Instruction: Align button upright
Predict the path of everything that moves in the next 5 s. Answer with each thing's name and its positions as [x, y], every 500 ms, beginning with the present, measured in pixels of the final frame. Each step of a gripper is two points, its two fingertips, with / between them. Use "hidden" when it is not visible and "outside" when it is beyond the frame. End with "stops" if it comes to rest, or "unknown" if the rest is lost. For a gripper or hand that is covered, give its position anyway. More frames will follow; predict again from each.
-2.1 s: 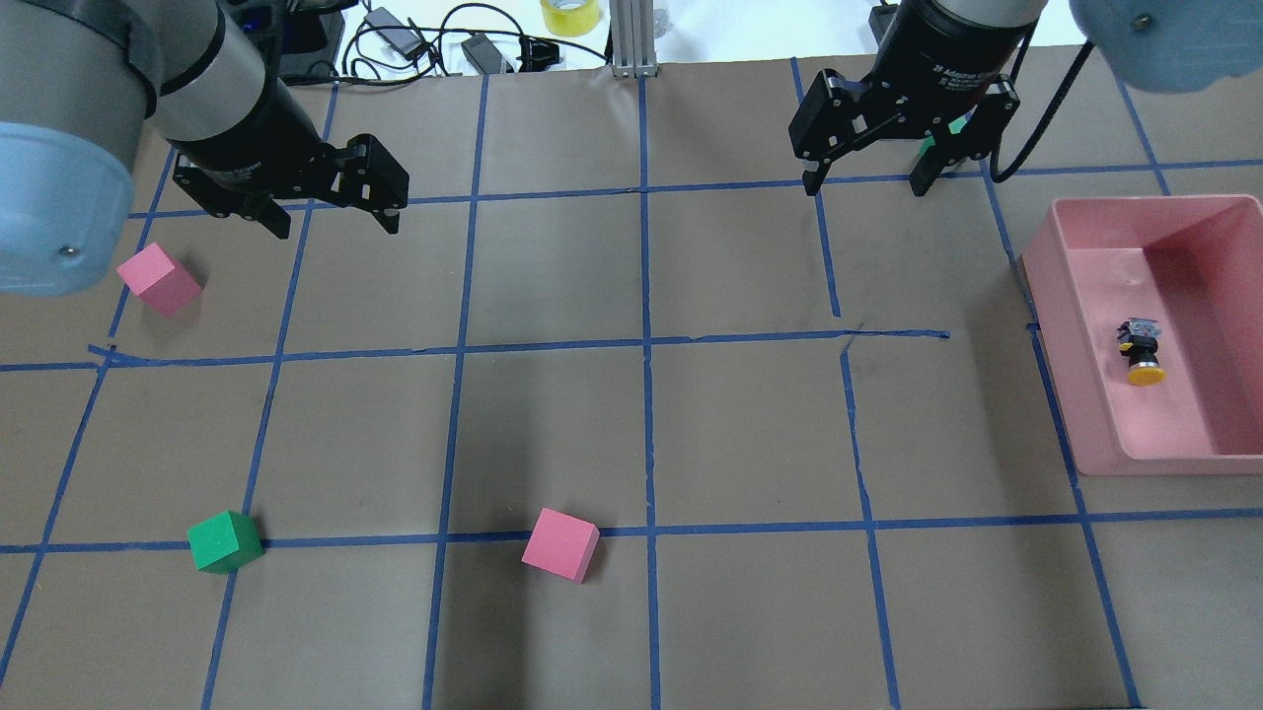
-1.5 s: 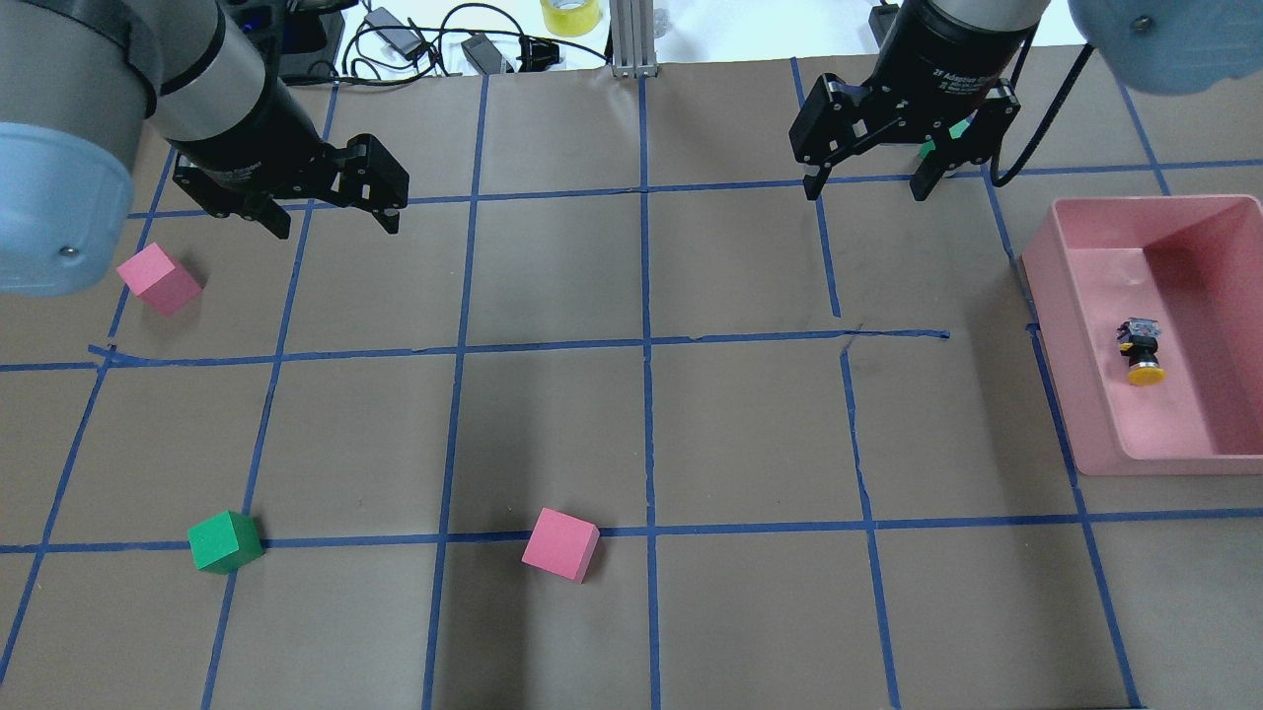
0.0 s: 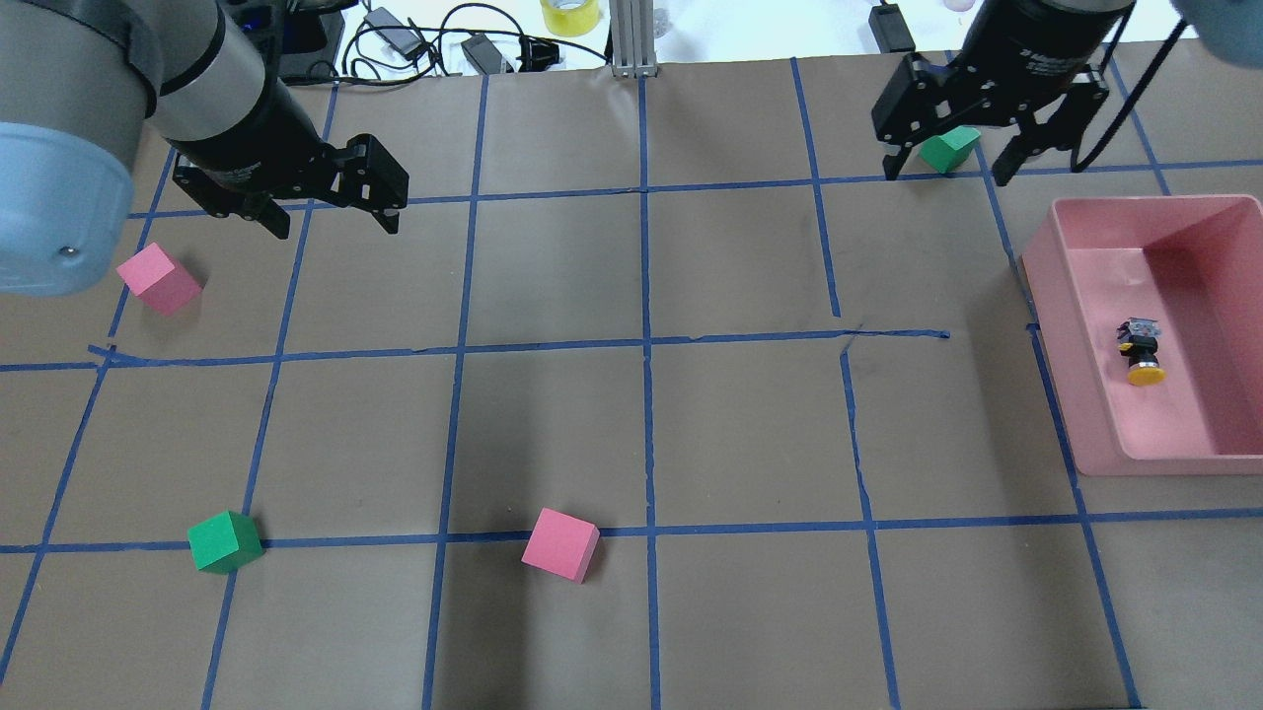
yellow-capped black push button: [1141, 351] [1141, 351] [1141, 351] [1141, 351] [1141, 351] [1142, 352] [1144, 353] [1159, 342] [1194, 303] [1188, 263] [1024, 226]
robot's right gripper: [898, 172]/[999, 179] [1083, 197]/[1184, 219] [1136, 270]/[1230, 286] [1121, 313]/[1207, 330] [1122, 326]/[1207, 338] [1113, 333]/[1196, 343] [1108, 347]/[1169, 354] [1128, 340]/[1164, 344] [1165, 301]/[1204, 305] [1157, 252]/[1199, 254] [994, 218]/[1032, 221]

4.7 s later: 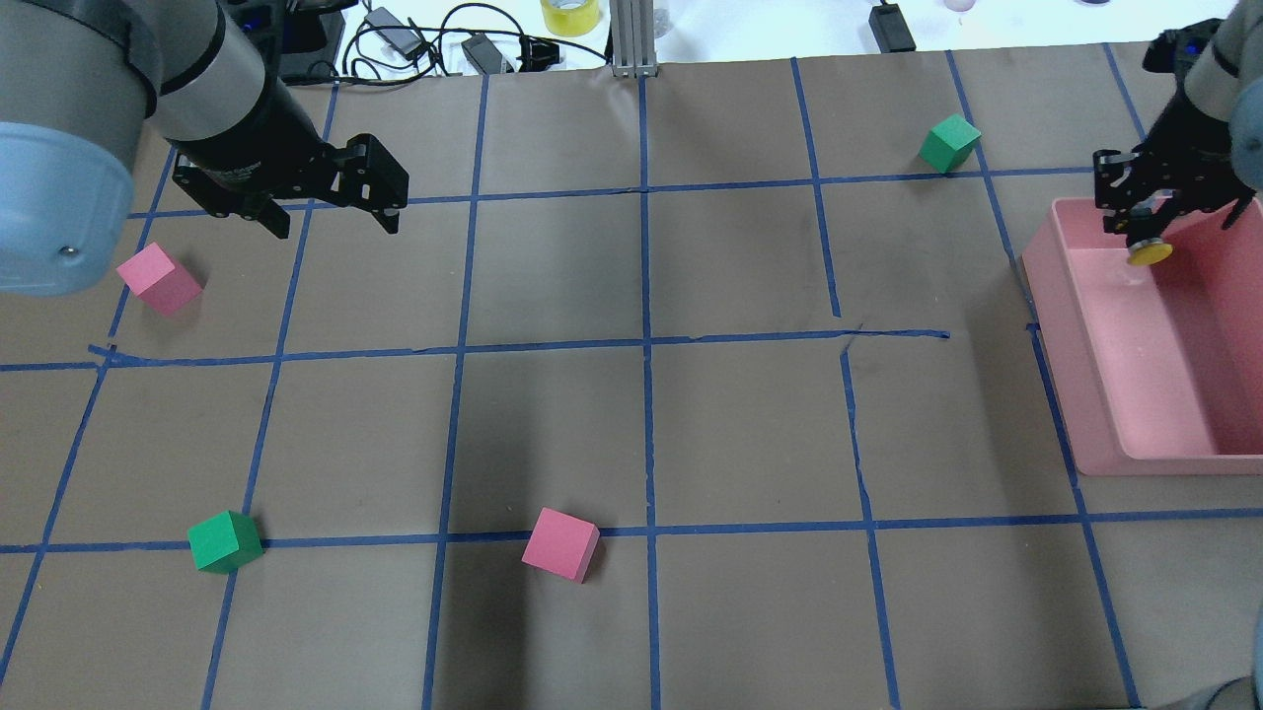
yellow-capped black push button: [1145, 231] [933, 222] [782, 224] [662, 232] [629, 255] [623, 259] stops
robot's left gripper: [289, 230]/[390, 224] [288, 230]/[389, 224] [290, 230]/[390, 224] [286, 202]/[386, 197] [298, 162]/[397, 156] [328, 229]/[424, 213] [385, 300]/[477, 288] [455, 342]/[540, 330] [529, 345]/[606, 337] [567, 330]/[637, 332] [587, 311]/[650, 325]
robot's right gripper: [1109, 226]/[1151, 229] [902, 216]/[937, 220] [726, 214]/[757, 218] [644, 223]/[673, 228] [611, 250]/[640, 255] [590, 252]/[639, 260] [610, 217]/[680, 228] [766, 191]/[842, 205] [853, 201]/[951, 216] [885, 238]/[1001, 252] [884, 244]/[999, 257]

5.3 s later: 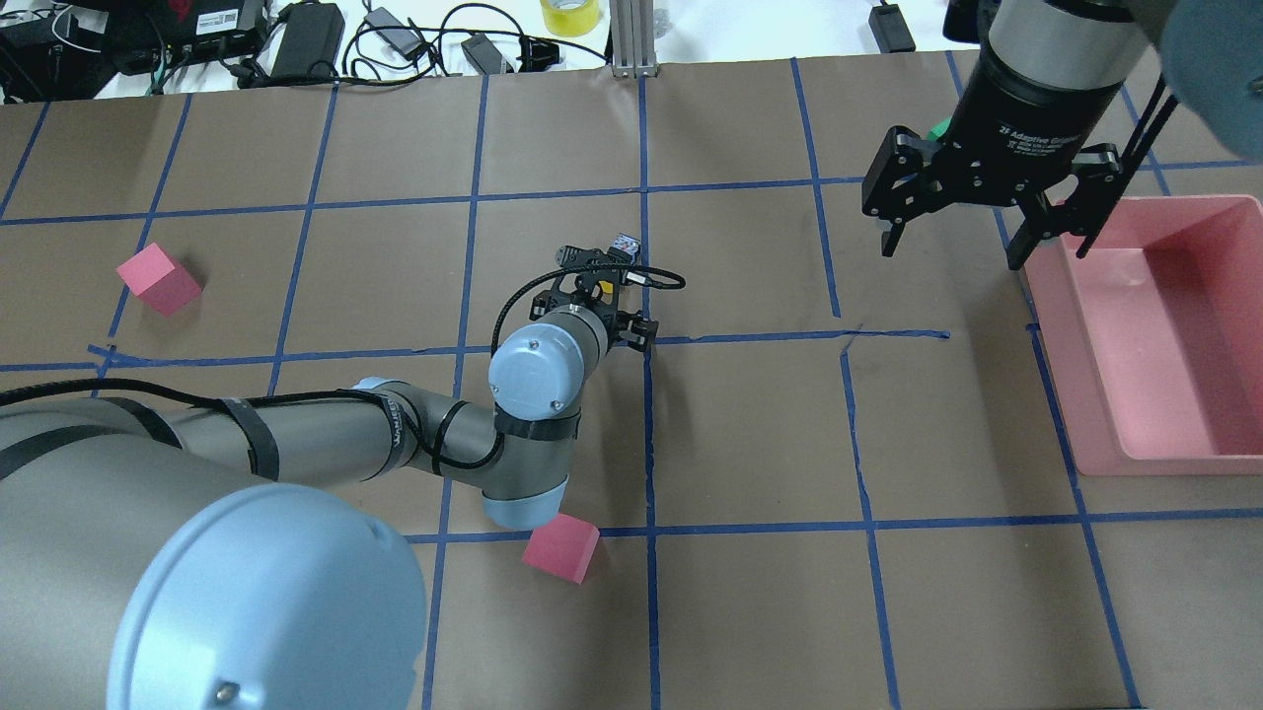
yellow-capped black push button: [616, 264] [616, 264] [616, 263] [614, 260] [606, 254] [590, 242] [609, 270] [640, 312] [655, 330] [651, 321] [647, 319]
robot's left gripper: [575, 298]/[635, 314] [576, 287]/[632, 302] [590, 279]/[623, 288] [590, 271]/[620, 279] [586, 257]/[613, 263] [569, 235]/[599, 233] [599, 290]/[626, 271] [646, 357]/[666, 330] [651, 333]/[667, 306] [643, 335]/[659, 308] [616, 325]/[652, 270]

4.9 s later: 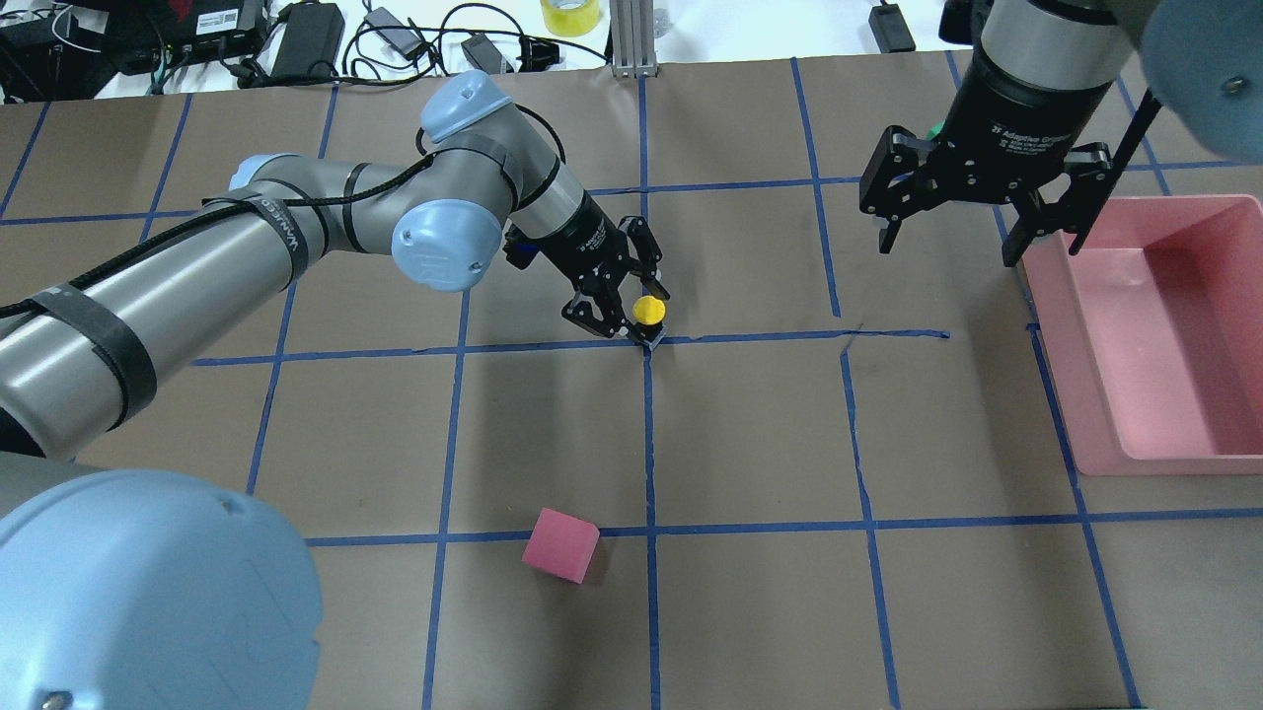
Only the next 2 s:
robot's left gripper: [628, 332]/[656, 285] [585, 310]/[641, 248] [459, 311]/[556, 289] [328, 236]/[429, 239] [312, 228]/[416, 239]
robot's right gripper: [882, 241]/[994, 254] [877, 229]/[988, 237] [872, 228]/[981, 235] [851, 210]/[959, 210] [840, 220]/[946, 218]

